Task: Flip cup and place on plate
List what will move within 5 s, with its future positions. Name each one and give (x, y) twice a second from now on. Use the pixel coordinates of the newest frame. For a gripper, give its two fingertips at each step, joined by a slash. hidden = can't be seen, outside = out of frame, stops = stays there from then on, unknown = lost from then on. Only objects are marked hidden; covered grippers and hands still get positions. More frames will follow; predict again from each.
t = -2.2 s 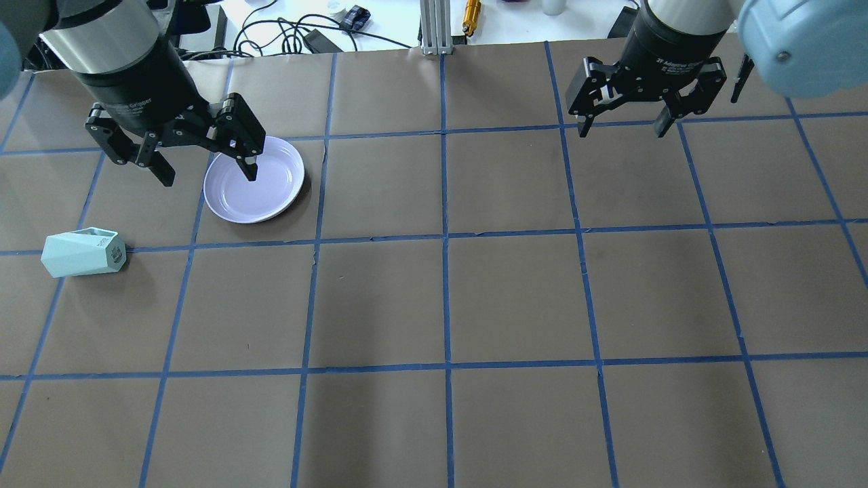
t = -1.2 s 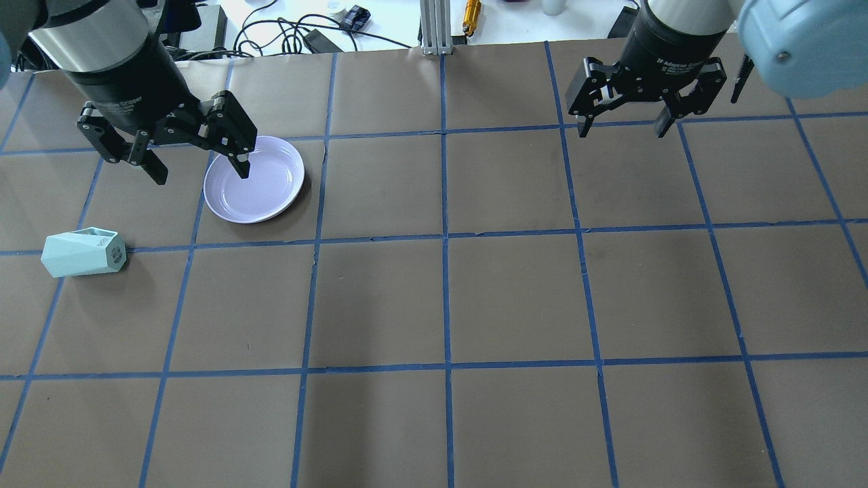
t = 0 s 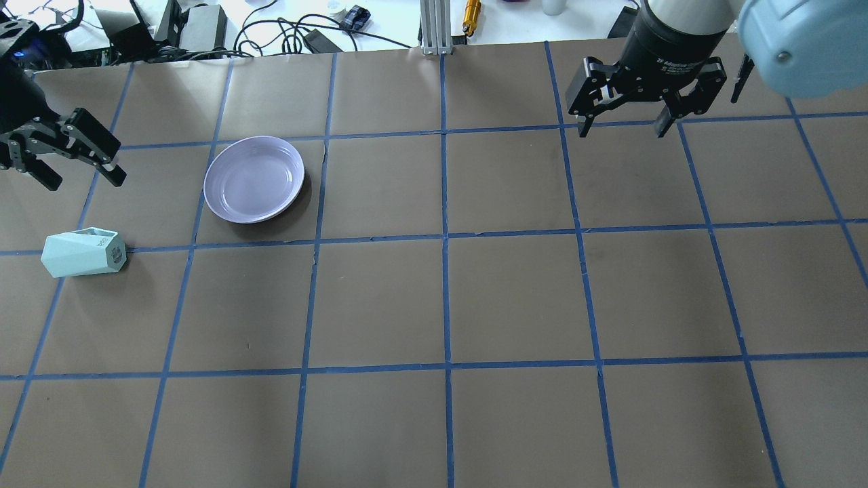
mint green hexagonal cup: (84, 252) (84, 252) (84, 252) (84, 252) (84, 252) (84, 252) (84, 252) (81, 251) (76, 249) (72, 242) (70, 221)
robot's left gripper: (60, 187)/(120, 183) (14, 199)/(63, 199) outside/(32, 207) outside/(20, 220) (4, 242)/(29, 234) (33, 261)/(46, 246) (52, 262)/(56, 246) (69, 256)/(68, 243) (78, 253)/(78, 250) (66, 244)/(65, 242) (57, 227)/(56, 226)

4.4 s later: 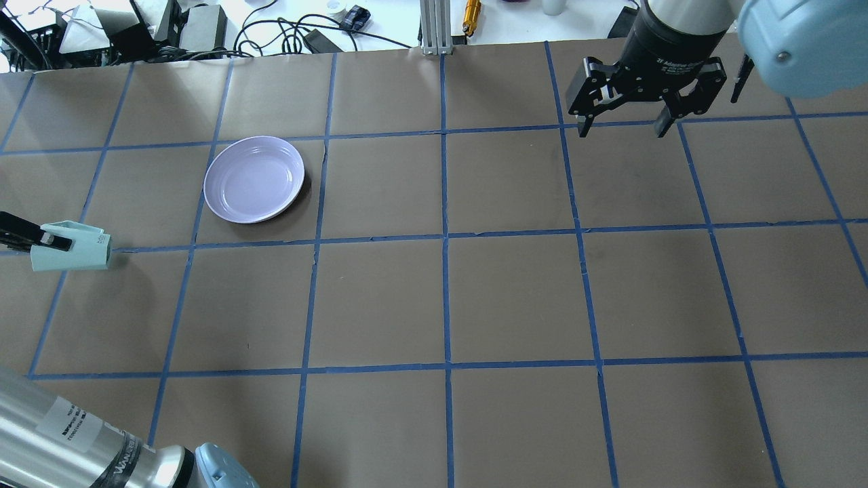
mint green hexagonal cup: (72, 247) (71, 226) (70, 205) (97, 199) (139, 201) (176, 192) (201, 177) (218, 171) (229, 169) (237, 171) (239, 176)
robot's left gripper: (71, 247)/(70, 245) (58, 232)/(57, 231) (64, 203)/(64, 202) (97, 192)/(98, 190) (152, 199)/(154, 198) (196, 189)/(200, 188) (218, 180)/(222, 181) (235, 175)/(239, 176) (244, 174)/(248, 176) (251, 179)/(255, 181) (254, 184)/(258, 186)

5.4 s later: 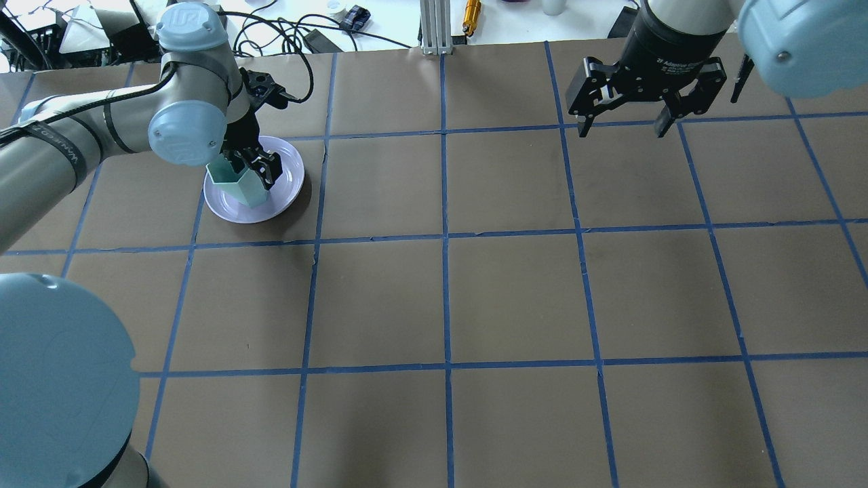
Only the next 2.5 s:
robot's left gripper: (242, 171)/(269, 186) (218, 157)/(261, 179) (192, 162)/(248, 174) (184, 169)/(250, 172) (184, 165)/(256, 161) (185, 164)/(257, 159)

